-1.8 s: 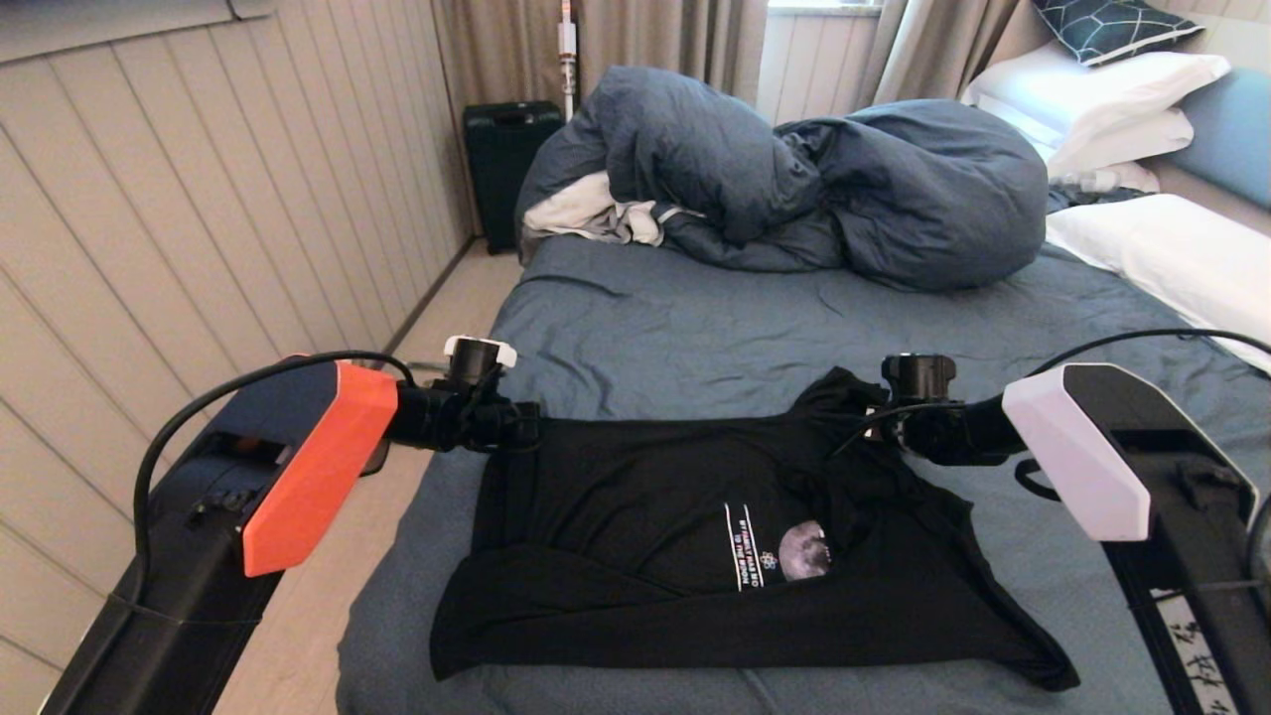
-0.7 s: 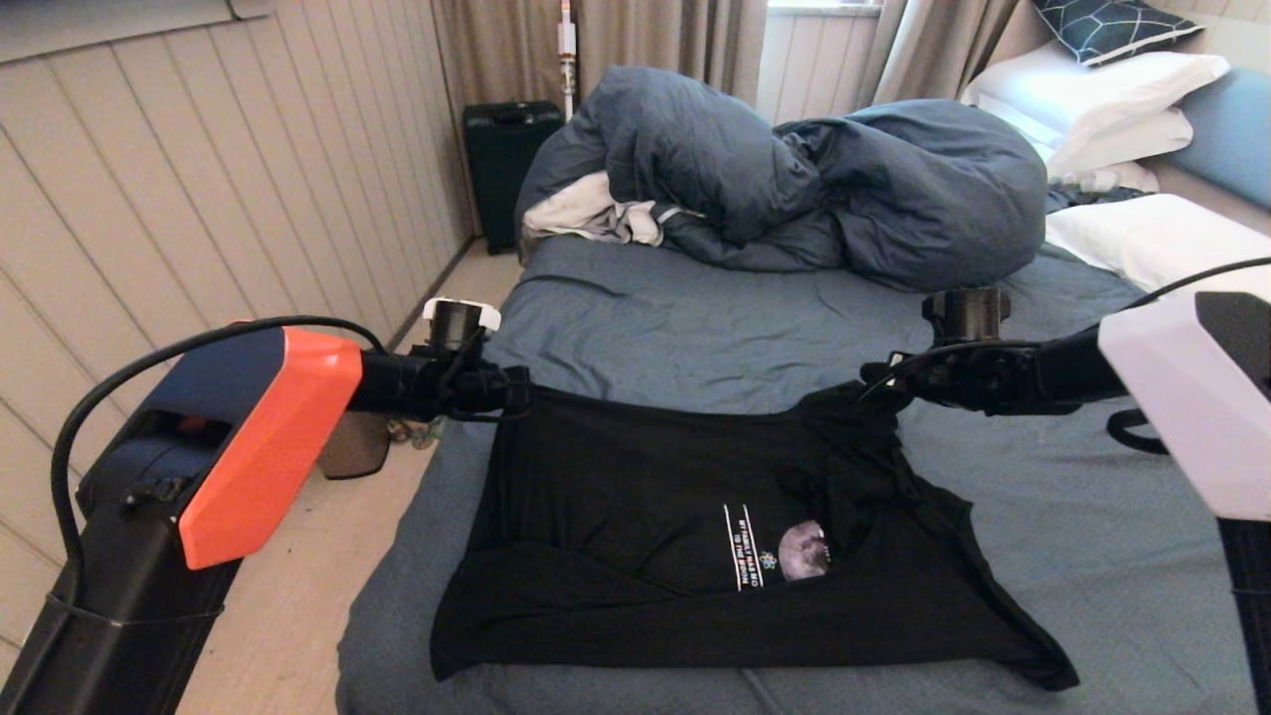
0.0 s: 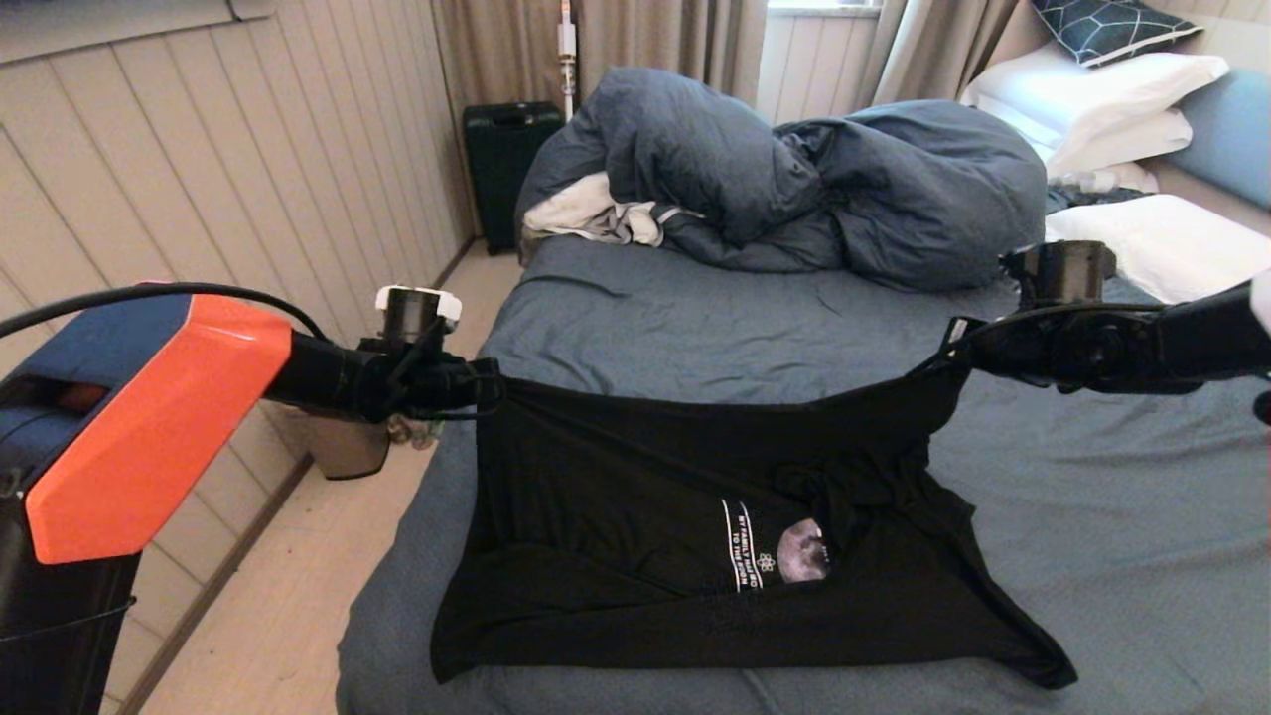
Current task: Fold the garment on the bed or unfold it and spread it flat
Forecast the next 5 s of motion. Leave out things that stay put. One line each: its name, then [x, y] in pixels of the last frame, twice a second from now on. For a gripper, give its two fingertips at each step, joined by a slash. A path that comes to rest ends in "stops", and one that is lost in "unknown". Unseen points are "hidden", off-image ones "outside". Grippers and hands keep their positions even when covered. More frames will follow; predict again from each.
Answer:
black printed T-shirt: [731, 532] [735, 546] [738, 559] [739, 567] stops
robot's left gripper: [494, 383]/[495, 383] [481, 412]/[483, 412] [474, 462]/[475, 462] [473, 501]/[474, 501] [470, 519]/[472, 519] [459, 534]/[478, 536] [430, 548]/[483, 554] [406, 510]/[455, 513] [428, 461]/[429, 460] [429, 481]/[431, 480] [437, 488]/[438, 487]
robot's right gripper: [971, 348]/[973, 348] [1001, 375]/[1004, 375] [1004, 437]/[1007, 437] [1006, 484]/[1008, 485] [1008, 509]/[1011, 510] [999, 520]/[1020, 525] [990, 514]/[1056, 532] [1019, 473]/[1070, 487] [1029, 481]/[1032, 482] [1013, 508]/[1021, 511] [993, 523]/[1052, 540]

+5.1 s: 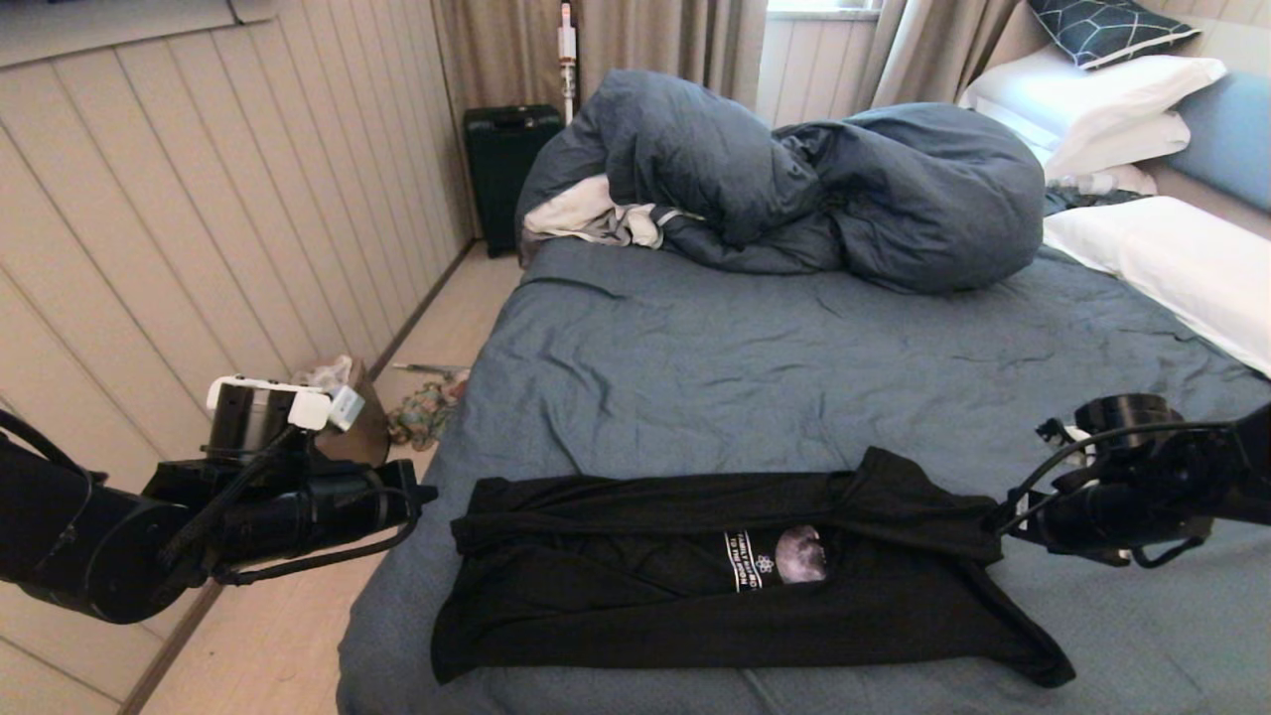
robot's right gripper: [987, 527]/[1053, 546] [964, 530]/[1043, 552] [953, 533]/[1035, 556] [956, 530]/[1005, 544] [962, 542]/[965, 543] [970, 499]/[972, 500] [974, 502]/[977, 503] [990, 511]/[993, 512] [964, 514]/[1017, 530] [960, 507]/[1035, 532] [945, 500]/[1022, 540]

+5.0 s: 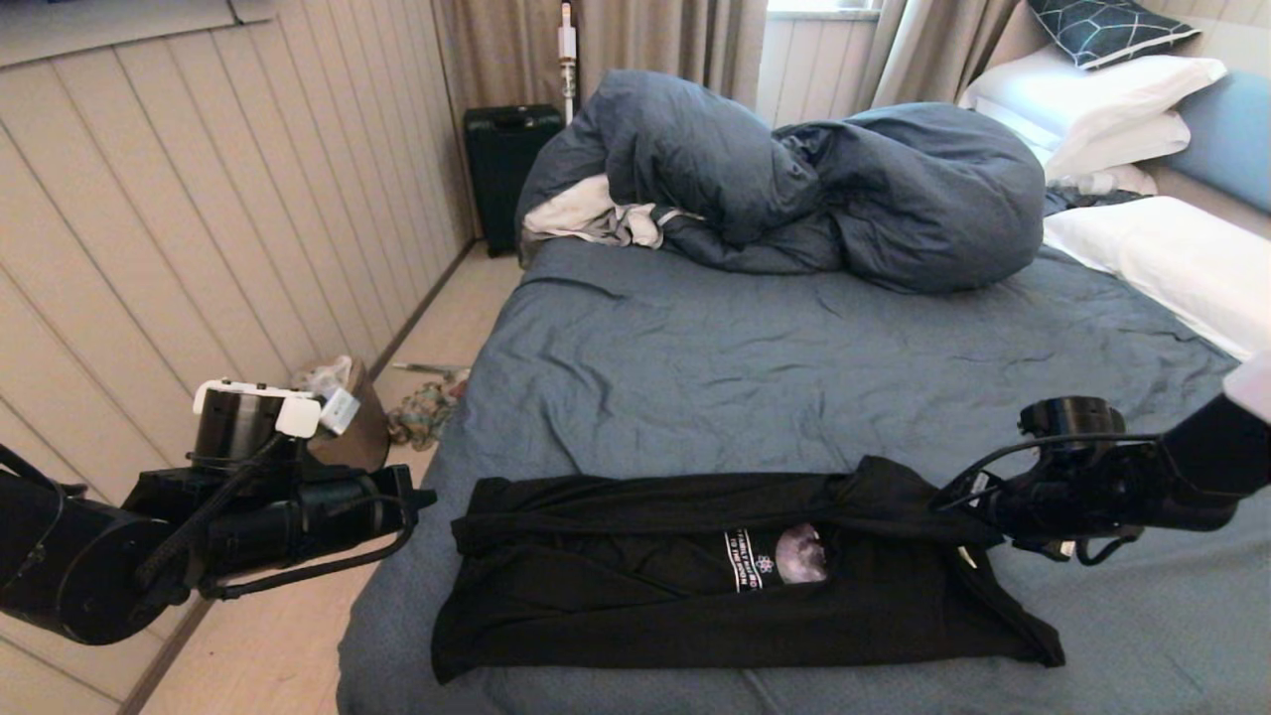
robot's right gripper: [945, 500]/[1022, 540] [960, 504]/[998, 525] [992, 483]/[995, 484] [988, 514]/[990, 515] [995, 528]/[998, 529] [976, 532]/[1033, 542] [981, 496]/[1015, 507] [955, 519]/[958, 520] [933, 554]/[936, 555] [929, 521]/[932, 521] [956, 490]/[959, 491]

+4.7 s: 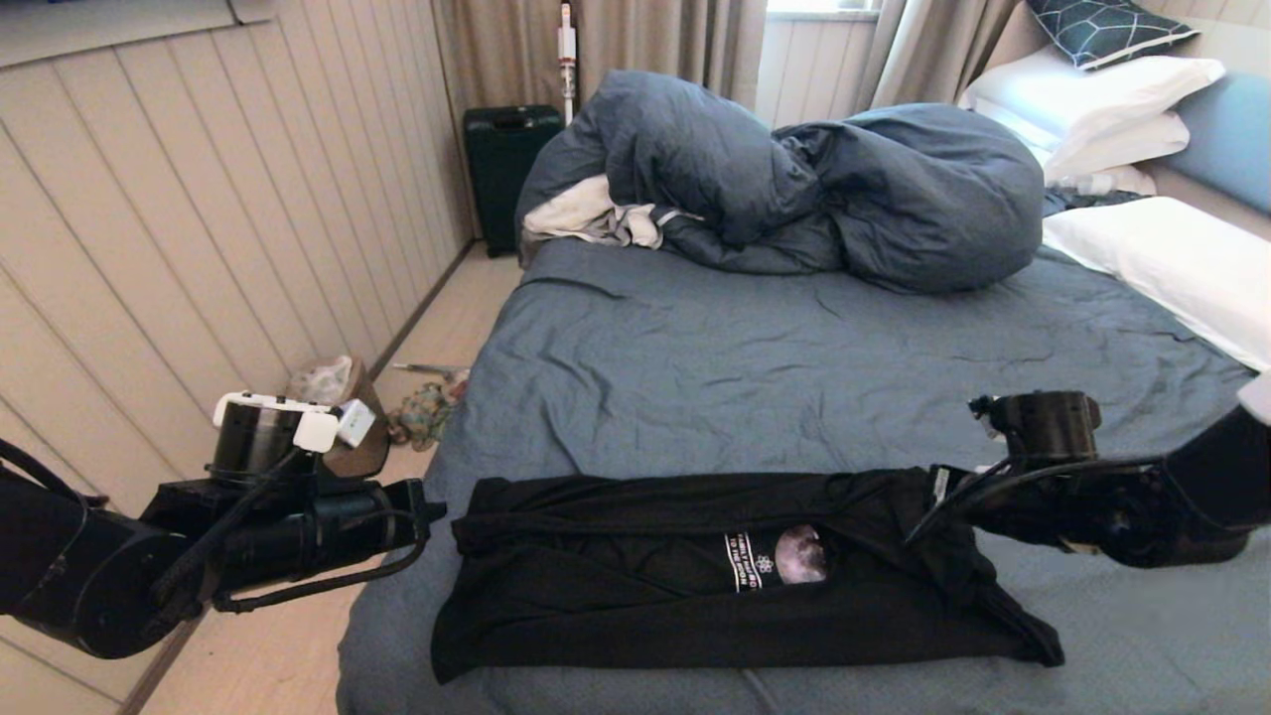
robot's right gripper: [945, 496]/[948, 497] [952, 499]/[954, 499] [923, 536]/[926, 536] [912, 525]/[915, 525] [942, 476]/[945, 476] [926, 503]/[929, 504] [895, 560]/[898, 560] [905, 557]/[907, 557] [970, 500]/[972, 501] [1013, 520]/[1044, 524] [953, 531]/[1011, 528]

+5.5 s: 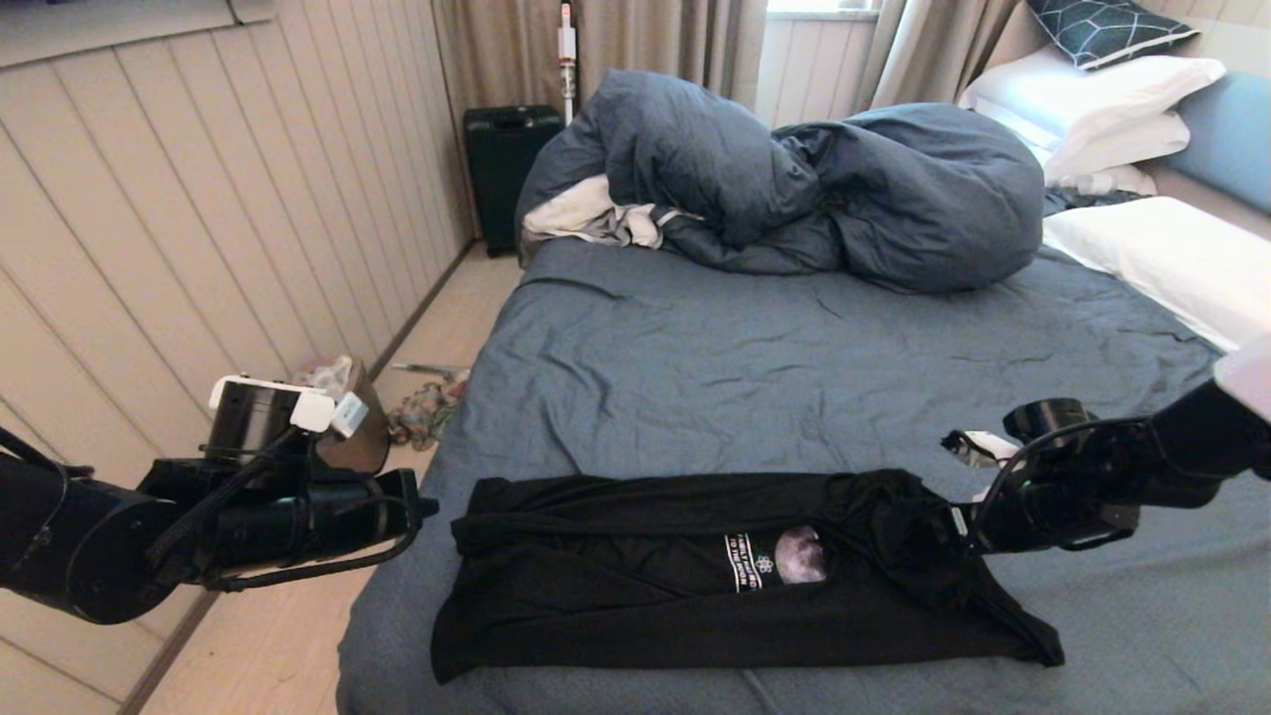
black printed T-shirt: [737, 572] [737, 572] [735, 570] [749, 563] [856, 566] [960, 572] [912, 551] [829, 555] [787, 566] [778, 570] [775, 570]
robot's right gripper: [914, 544]/[977, 539] [874, 551]/[940, 544] [889, 554]/[922, 550] [949, 539]/[955, 538] [1069, 547]/[1077, 547] [1205, 550]/[1214, 551] [1032, 463]/[1039, 463] [805, 430]/[812, 429] [719, 470]/[728, 466] [696, 487]/[743, 467] [755, 455]/[794, 445]

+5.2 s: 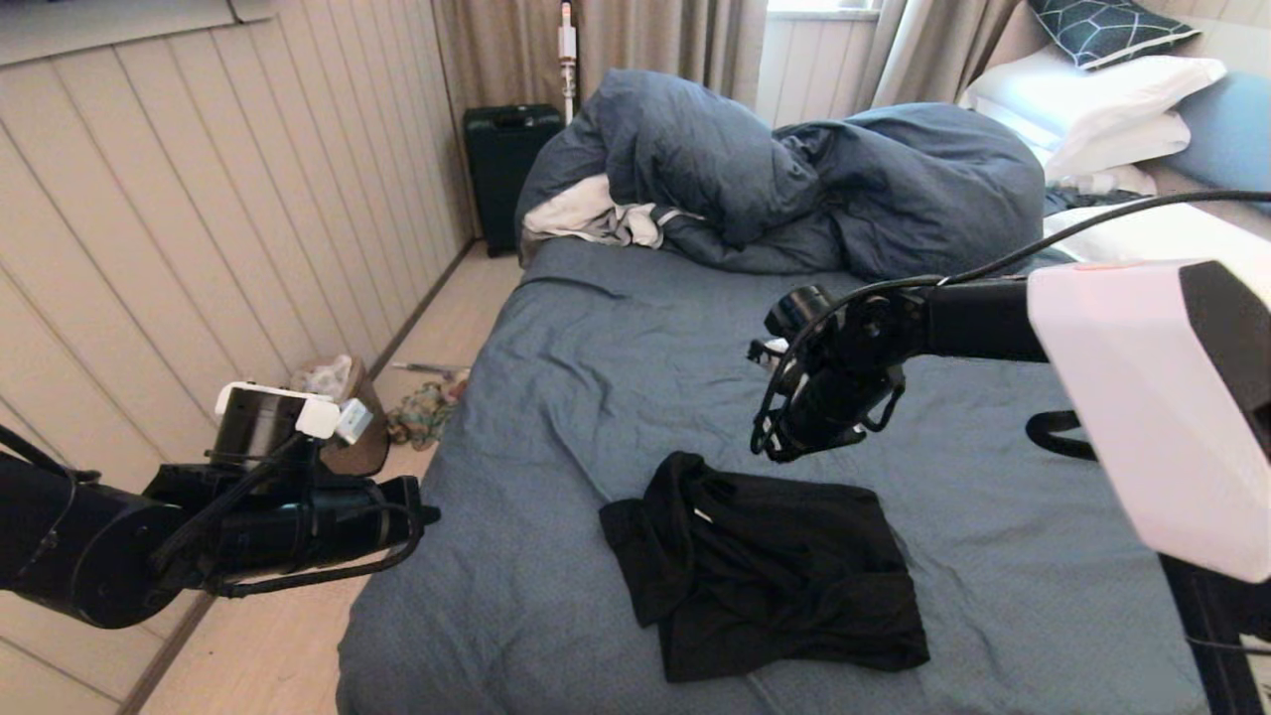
robot's right gripper: [786, 456]/[792, 454] [756, 487]/[758, 486] [700, 528]/[702, 527] [630, 561]/[632, 560] [690, 494]/[692, 493] [728, 492]/[731, 492] [711, 506]/[713, 505] [666, 475]/[669, 474] [636, 450]/[639, 449] [660, 445]/[662, 444] [665, 475]/[667, 475]

